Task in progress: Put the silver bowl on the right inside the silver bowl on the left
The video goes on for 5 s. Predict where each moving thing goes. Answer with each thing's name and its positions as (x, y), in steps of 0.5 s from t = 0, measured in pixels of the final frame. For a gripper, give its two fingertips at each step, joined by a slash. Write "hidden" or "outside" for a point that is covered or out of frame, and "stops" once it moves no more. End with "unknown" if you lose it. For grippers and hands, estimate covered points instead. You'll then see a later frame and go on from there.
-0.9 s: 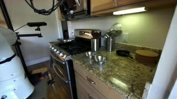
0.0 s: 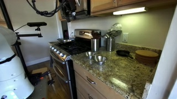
silver bowl: (100, 60) (100, 60) (100, 60) (100, 60) (100, 60) (100, 60) (100, 60) (99, 60) (99, 60) (99, 59) (100, 55)
gripper: (75, 20)/(70, 22) (85, 28)/(79, 29) (94, 40)/(88, 39) (101, 48)/(94, 46) (106, 55)/(99, 52) (107, 61)/(102, 56) (107, 64)/(102, 59) (106, 66)/(102, 61) (105, 65)/(103, 63) (106, 62)/(105, 61) (108, 58)/(107, 57)

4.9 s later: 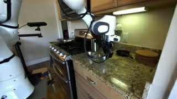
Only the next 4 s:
silver bowl: (100, 57) (99, 49) (94, 49) (89, 48) (86, 49) (88, 50) (89, 51) (89, 52) (90, 54)
gripper: (107, 59)/(107, 59) (106, 51)/(106, 51) (98, 47)/(97, 47) (91, 49)/(91, 49) (89, 51)/(89, 50) (92, 52)/(92, 52) (92, 52)/(92, 52) (93, 53)/(92, 53) (96, 54)/(92, 52)

